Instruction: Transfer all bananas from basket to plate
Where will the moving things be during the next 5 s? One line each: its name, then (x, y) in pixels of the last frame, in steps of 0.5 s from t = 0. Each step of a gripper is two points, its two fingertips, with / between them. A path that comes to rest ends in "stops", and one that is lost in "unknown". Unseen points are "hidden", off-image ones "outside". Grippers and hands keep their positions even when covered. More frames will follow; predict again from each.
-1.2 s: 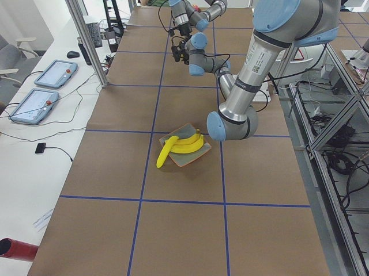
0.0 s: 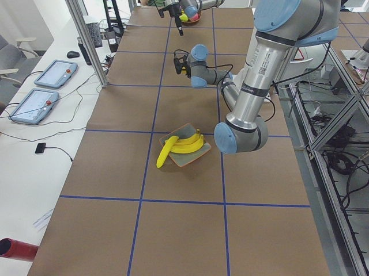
yellow banana: (193, 72) (189, 84) (185, 95) (178, 107) (175, 115) (175, 119) (176, 122) (176, 125) stops
robot's left gripper: (186, 74)/(185, 68) (188, 88)/(187, 81) (182, 100)/(181, 93) (174, 113)/(174, 106) (170, 120)/(170, 113) (168, 128)/(168, 121) (169, 131)/(169, 124) (169, 131)/(170, 124) (169, 131)/(170, 124) (169, 131)/(170, 124) (171, 134)/(171, 127)
robot's right gripper: (182, 35)/(182, 36) (177, 37)/(178, 38) (176, 39)/(177, 38) (175, 39)/(176, 39) (174, 40)/(176, 39) (174, 42)/(176, 41) stops

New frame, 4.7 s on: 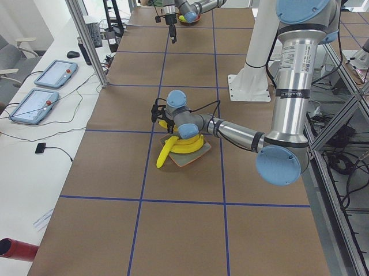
yellow banana: (176, 125) (179, 129) (181, 132) stops
robot's left gripper: (169, 131)/(170, 124) (171, 135)/(172, 127) (171, 136)/(172, 125) (170, 132)/(172, 118) (160, 131)/(161, 115) (146, 148)/(149, 131) (148, 183)/(152, 163) (160, 202)/(162, 180) (162, 207)/(163, 186) (163, 204)/(163, 182) (166, 200)/(166, 179)
robot's right gripper: (174, 44)/(175, 42) (174, 44)/(175, 42) (174, 44)/(175, 42) (173, 43)/(174, 42) (167, 37)/(168, 34) (164, 24)/(164, 19) (168, 8)/(168, 2) (173, 3)/outside (176, 3)/outside (179, 4)/outside (179, 5)/outside

